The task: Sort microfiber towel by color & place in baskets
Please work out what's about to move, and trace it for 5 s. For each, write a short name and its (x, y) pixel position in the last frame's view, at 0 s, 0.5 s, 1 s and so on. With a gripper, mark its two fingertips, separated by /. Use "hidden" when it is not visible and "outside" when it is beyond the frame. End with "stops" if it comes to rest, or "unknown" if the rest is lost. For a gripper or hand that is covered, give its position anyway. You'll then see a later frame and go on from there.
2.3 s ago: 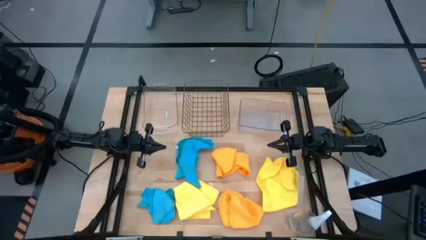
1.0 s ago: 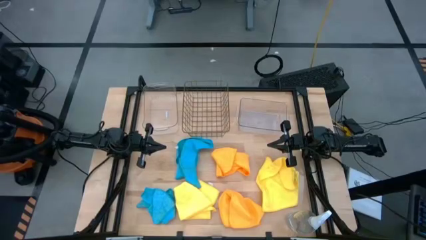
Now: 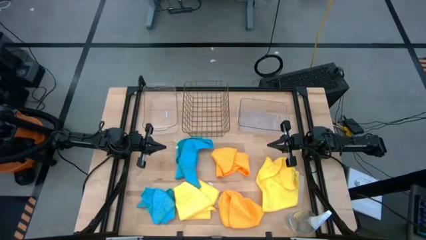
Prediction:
robot's left gripper: (166, 148)/(166, 148) (166, 148)/(166, 148) (166, 148)/(166, 148) (166, 147)/(166, 147) (166, 147)/(166, 147) (166, 142)/(166, 142) (152, 126)/(152, 126) (160, 141)/(160, 141) (173, 146)/(173, 146) (185, 154)/(185, 154) (195, 156)/(195, 156)
robot's right gripper: (267, 145)/(267, 145) (268, 145)/(268, 145) (270, 143)/(270, 143) (280, 129)/(280, 129) (280, 119)/(280, 119) (268, 120)/(268, 120) (256, 131)/(256, 131) (250, 136)/(250, 136) (247, 146)/(247, 146) (243, 155)/(243, 155) (240, 166)/(241, 156)

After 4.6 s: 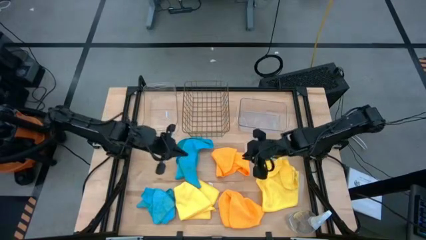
small orange microfiber towel: (230, 162) (230, 162) (230, 162) (230, 162) (230, 162) (229, 162) (227, 163) (227, 163) (226, 163) (223, 167) (224, 163)
robot's left gripper: (188, 155)/(188, 155) (195, 156)/(195, 156) (197, 156)/(197, 156) (202, 158)/(202, 158) (202, 158)/(202, 158) (203, 158)/(203, 158) (203, 158)/(203, 158) (203, 158)/(203, 158) (207, 160)/(207, 160) (212, 160)/(212, 160) (216, 168)/(216, 168)
robot's right gripper: (242, 159)/(242, 157) (239, 166)/(240, 155) (233, 169)/(235, 156) (231, 167)/(233, 155) (230, 171)/(233, 159) (228, 167)/(232, 156) (229, 169)/(233, 159) (231, 164)/(232, 163) (229, 159)/(229, 158) (224, 165)/(224, 163) (221, 160)/(221, 159)

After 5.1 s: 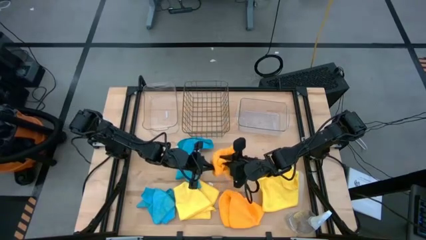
robot's left gripper: (216, 168)/(216, 168) (206, 170)/(204, 176) (216, 168)/(214, 181) (224, 166)/(221, 182) (223, 168)/(222, 179) (223, 169)/(222, 172) stops
robot's right gripper: (220, 159)/(220, 157) (224, 165)/(224, 164) (221, 172)/(221, 170) (217, 172)/(217, 170) (217, 174)/(217, 167) (222, 172)/(223, 164) (233, 179)/(235, 166) (238, 180)/(240, 170) (227, 174)/(229, 166) (222, 181)/(228, 165) (219, 174)/(223, 164)

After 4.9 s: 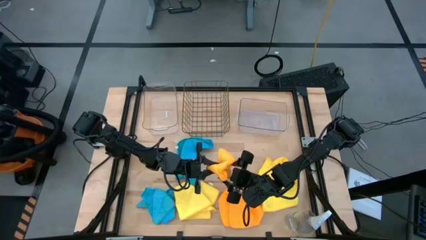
small orange microfiber towel: (223, 165) (225, 168) (225, 172) (224, 174) (220, 171) (215, 164) (210, 157) (194, 140) (175, 112) (163, 101) (160, 98)
robot's left gripper: (222, 166)/(222, 169) (221, 162)/(222, 172) (216, 169)/(214, 190) (221, 173)/(219, 193) (225, 172)/(223, 185) (225, 173)/(224, 175) (215, 159)/(215, 162) (195, 138)/(196, 140) (177, 109)/(178, 111) (160, 98)/(162, 100) (157, 95)/(161, 97)
robot's right gripper: (218, 176)/(223, 163) (222, 169)/(222, 168) (226, 177)/(226, 177) (224, 176)/(224, 175) (224, 176)/(224, 176) (226, 178)/(226, 171) (240, 171)/(242, 163) (242, 171)/(244, 164) (234, 156)/(236, 150) (230, 150)/(232, 145) (230, 145)/(232, 139)

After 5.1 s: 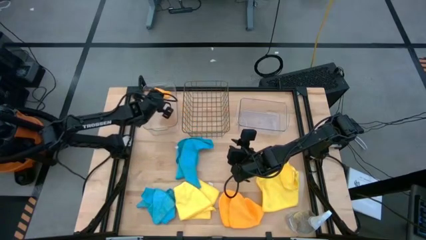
small orange microfiber towel: (160, 98) (162, 103) (163, 103) (163, 105) (162, 106) (162, 108) (162, 112) stops
robot's left gripper: (159, 94)/(162, 97) (160, 94)/(164, 97) (160, 95)/(170, 100) (156, 98)/(166, 104) (155, 97)/(166, 104) (156, 92)/(166, 99) (155, 101)/(165, 109) (154, 103)/(163, 112) (164, 115)/(170, 123) (179, 119)/(184, 129) (187, 126)/(191, 137)
robot's right gripper: (230, 145)/(232, 139) (230, 147)/(232, 141) (230, 147)/(232, 141) (230, 149)/(232, 143) (230, 149)/(232, 143) (230, 149)/(231, 143) (230, 149)/(231, 143) (230, 149)/(231, 143) (230, 155)/(232, 149) (236, 193)/(236, 186) (240, 204)/(240, 188)

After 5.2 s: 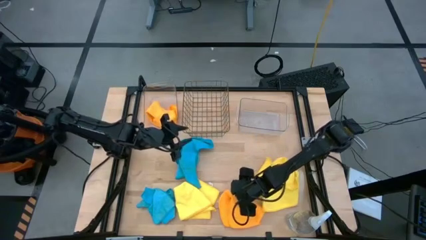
large orange microfiber towel: (239, 210) (238, 209) (234, 201) (226, 175) (221, 165) (220, 161) (218, 156) (213, 150) (209, 143) (210, 141) (199, 133)
robot's left gripper: (188, 128)/(192, 139) (195, 132)/(198, 144) (207, 142)/(208, 154) (211, 144)/(212, 156) (211, 142)/(212, 154) (210, 140)/(212, 152) (208, 139)/(211, 151) (211, 144)/(214, 157) (206, 134)/(213, 151) (209, 138)/(211, 144) (195, 131)/(195, 131)
robot's right gripper: (236, 203)/(236, 188) (233, 202)/(233, 197) (232, 195)/(232, 194) (228, 166)/(228, 165) (226, 161)/(226, 160) (228, 163)/(229, 162) (227, 157)/(227, 156) (219, 147)/(219, 146) (215, 142)/(216, 141) (214, 139)/(214, 137) (220, 141)/(223, 131)

